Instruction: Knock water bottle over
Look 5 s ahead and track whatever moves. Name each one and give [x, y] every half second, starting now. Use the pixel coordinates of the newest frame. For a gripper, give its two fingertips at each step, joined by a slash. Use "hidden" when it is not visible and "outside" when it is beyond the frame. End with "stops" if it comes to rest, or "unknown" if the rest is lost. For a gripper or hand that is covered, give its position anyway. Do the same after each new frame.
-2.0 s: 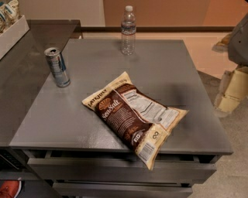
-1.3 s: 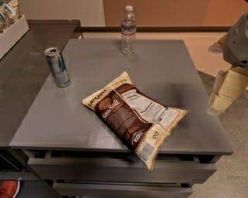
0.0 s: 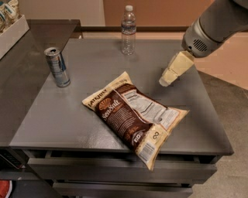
robot gripper: [162, 84]/[183, 45] [152, 74]/[176, 40] [144, 66]/[170, 38] [137, 59]/[164, 34] [133, 54]/[160, 32] [128, 50]/[157, 31] [124, 46]/[153, 29] [119, 43]/[147, 27] [115, 41]/[141, 26] [114, 39]/[139, 24] [112, 35]/[137, 21]

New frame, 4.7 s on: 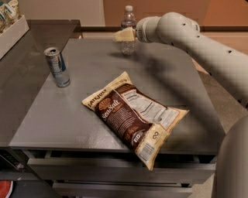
clear plastic water bottle: [128, 31] [128, 31] [128, 32] [128, 32] [127, 32] [130, 29] [134, 22] [139, 19] [139, 26] [140, 32] [140, 37]
robot gripper: [114, 38]/[138, 24] [112, 33]/[136, 20] [113, 31]/[133, 21] [116, 31]/[130, 23] [119, 31]/[127, 26] [121, 28]/[130, 23] [126, 22]/[134, 16] [130, 20]/[137, 14] [131, 28]/[137, 21] [132, 36]/[137, 28] [133, 42]/[137, 33]

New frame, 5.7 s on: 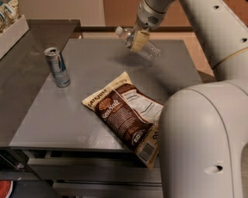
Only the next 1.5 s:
clear plastic water bottle: [139, 44] [139, 48] [138, 52] [138, 55]
robot gripper: [134, 50]/[137, 39] [134, 55]/[136, 44] [133, 60]/[135, 48] [133, 63]/[135, 51]

